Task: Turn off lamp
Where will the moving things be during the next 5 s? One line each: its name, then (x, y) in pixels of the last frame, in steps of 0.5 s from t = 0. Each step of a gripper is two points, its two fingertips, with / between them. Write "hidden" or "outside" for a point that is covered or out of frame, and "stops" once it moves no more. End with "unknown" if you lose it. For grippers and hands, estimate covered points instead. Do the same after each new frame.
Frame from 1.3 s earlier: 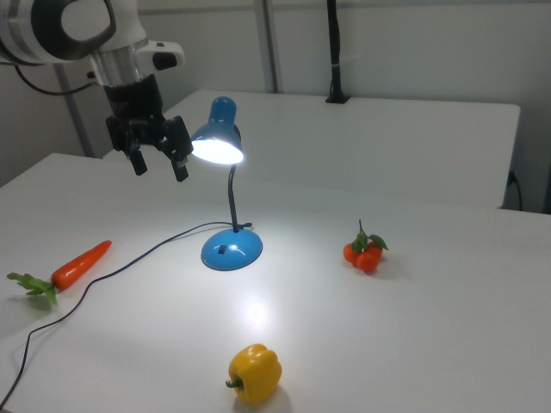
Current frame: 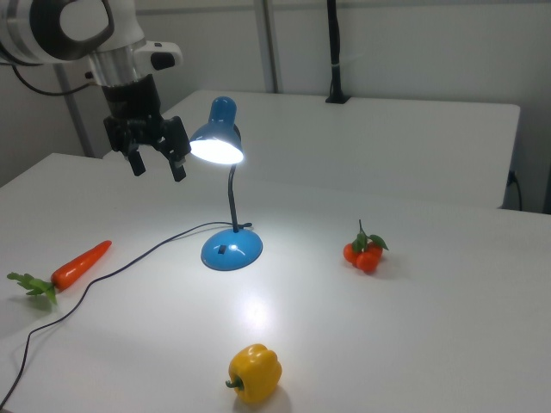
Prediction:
gripper: (192, 179)/(156, 175) (180, 184)/(173, 184) (177, 185)/(177, 185) (187, 202)/(186, 202) (208, 227)/(208, 227) (222, 243)/(222, 243) (230, 250)/(229, 250) (233, 249)/(233, 249) (234, 246)/(234, 246) (234, 248)/(234, 248) (229, 261)/(229, 261)

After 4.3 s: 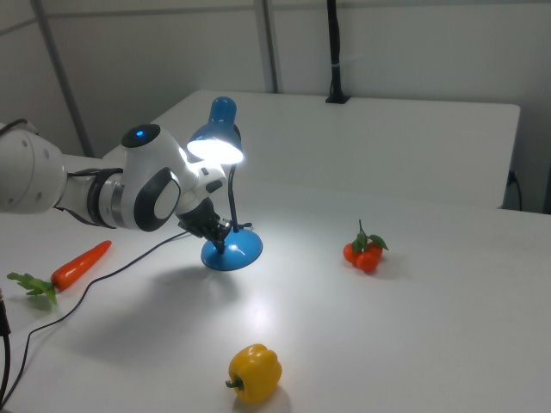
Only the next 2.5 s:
gripper: (234, 247)/(234, 247) (232, 254)/(232, 254) (223, 266)/(223, 266) (203, 248)/(202, 248) (188, 205)/(187, 205) (170, 181)/(169, 181)

